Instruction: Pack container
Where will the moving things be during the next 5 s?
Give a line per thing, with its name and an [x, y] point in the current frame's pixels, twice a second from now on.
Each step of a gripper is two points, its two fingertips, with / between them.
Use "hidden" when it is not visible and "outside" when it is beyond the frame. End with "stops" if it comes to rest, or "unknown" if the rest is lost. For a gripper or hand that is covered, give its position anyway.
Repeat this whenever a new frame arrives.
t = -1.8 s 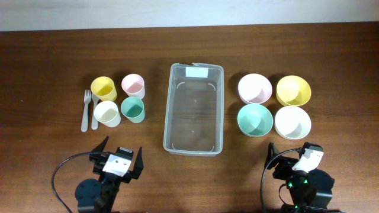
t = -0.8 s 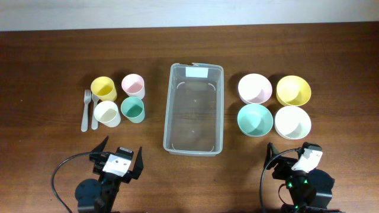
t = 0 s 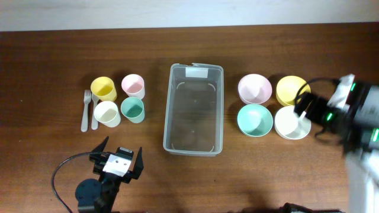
white bowl: [293, 122] [293, 122] [294, 107] [295, 92] [258, 82] [196, 83] [192, 88] stops
yellow bowl: [293, 91] [293, 91] hidden hidden hidden [294, 86] [294, 86] [294, 86] [294, 86] [293, 89] [292, 56]
robot's right gripper: [296, 98]/[324, 112] [299, 116]/[317, 135] [298, 125]/[309, 136] [308, 127]/[308, 127] [258, 86]/[258, 86] [202, 80]/[202, 80] [197, 87]/[208, 88] [248, 49]/[266, 54] [301, 91]/[316, 103] [303, 100]/[303, 100] [306, 71]/[306, 71]

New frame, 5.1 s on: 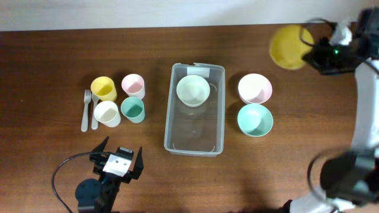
yellow bowl: [291, 47] [202, 77] [194, 89] [194, 89] [194, 89] [194, 89] [194, 89] [194, 89] [196, 90] stops
pink bowl: [255, 89] [255, 89] [255, 89] [255, 89] [255, 89] [258, 75] [221, 71] [192, 82] [196, 88] stops
robot's right gripper: [299, 56]/[299, 56] [206, 77]/[206, 77] [199, 89]/[212, 88] [267, 59]/[283, 64] [265, 94]/[277, 100] [266, 91]/[266, 91] [232, 60]/[232, 60] [205, 83]/[205, 83] [209, 82]/[221, 84] [272, 91]/[290, 98] [261, 129]/[269, 134]

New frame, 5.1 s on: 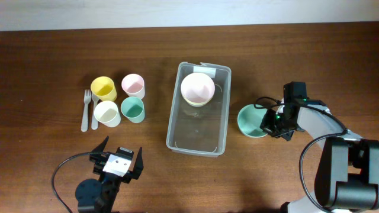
teal bowl: [255, 121] [225, 86] [200, 82] [197, 87] stops
yellow cup: [104, 89] [104, 89] [104, 89] [104, 89] [104, 89] [104, 89] [104, 89] [104, 89] [104, 89] [100, 80] [92, 66]
robot's left gripper: [109, 138]/[139, 148] [109, 138]/[139, 148] [109, 138]/[139, 148] [109, 138]/[139, 148] [109, 138]/[139, 148] [109, 136]/[140, 146] [97, 123]/[131, 128] [93, 73]/[123, 75] [78, 86]/[106, 79] [85, 97]/[101, 91] [82, 69]/[82, 69]
robot's right gripper: [264, 131]/[265, 131] [264, 70]/[264, 70] [212, 87]/[212, 87] [203, 83]/[213, 83] [261, 58]/[281, 65] [295, 55]/[322, 72] stops

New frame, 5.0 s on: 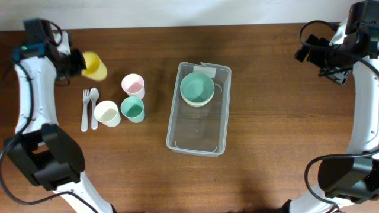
yellow cup: [92, 66] [146, 68] [209, 114] [211, 120] stops
pink cup: [133, 86] [133, 86] [133, 86] [133, 86] hidden [133, 86] [133, 83] [166, 59] [211, 106] [210, 120] [211, 119]
robot's left gripper: [82, 69]/[82, 69] [156, 66]/[156, 66] [201, 106]/[201, 106] [202, 110]/[205, 112] [163, 66]/[187, 76] [111, 82]/[131, 80] [126, 84]/[126, 84] [158, 57]/[158, 57] [202, 99]/[202, 99] [200, 103]/[205, 107] [123, 66]/[141, 71]

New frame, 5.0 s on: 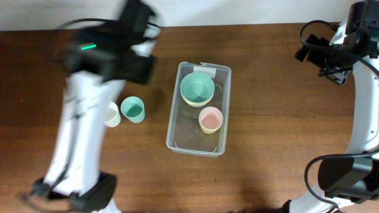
white cup: [107, 114] [107, 114] [109, 114] [113, 109] [140, 90] [171, 91] [187, 115] stops
teal cup: [133, 110] [133, 110] [133, 110] [135, 109] [135, 109] [135, 109] hidden hidden [135, 109] [135, 108] [151, 102]
robot's left gripper: [123, 66]/[141, 71] [79, 97]/[98, 93] [100, 115]/[112, 112] [106, 110]/[106, 110] [103, 76]/[103, 76] [172, 98]/[172, 98] [179, 113]/[179, 113] [175, 110]/[184, 113] [115, 82]/[142, 84] [113, 106]/[133, 103] [128, 109]/[128, 109]

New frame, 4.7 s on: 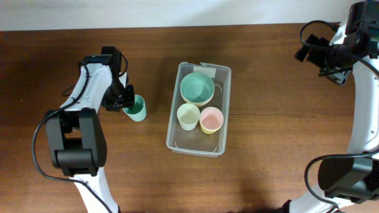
teal cup: [134, 108] [161, 98] [184, 94] [187, 107] [188, 113] [188, 113] [188, 113] [188, 113] [188, 113] hidden hidden
pale plastic spoon: hidden hidden [94, 109] [94, 109] [94, 109] [94, 109] [94, 109] [99, 96] [145, 98] [191, 124] [198, 140]
robot's left gripper: [121, 111]/[131, 109] [133, 90]/[133, 90] [180, 95]/[180, 95] [170, 101]/[184, 106] [109, 84]/[130, 83] [88, 111]/[104, 108] [91, 105]/[104, 102] [98, 106]/[99, 106] [160, 76]/[161, 77] [203, 130]/[203, 132] [196, 129]/[196, 140]

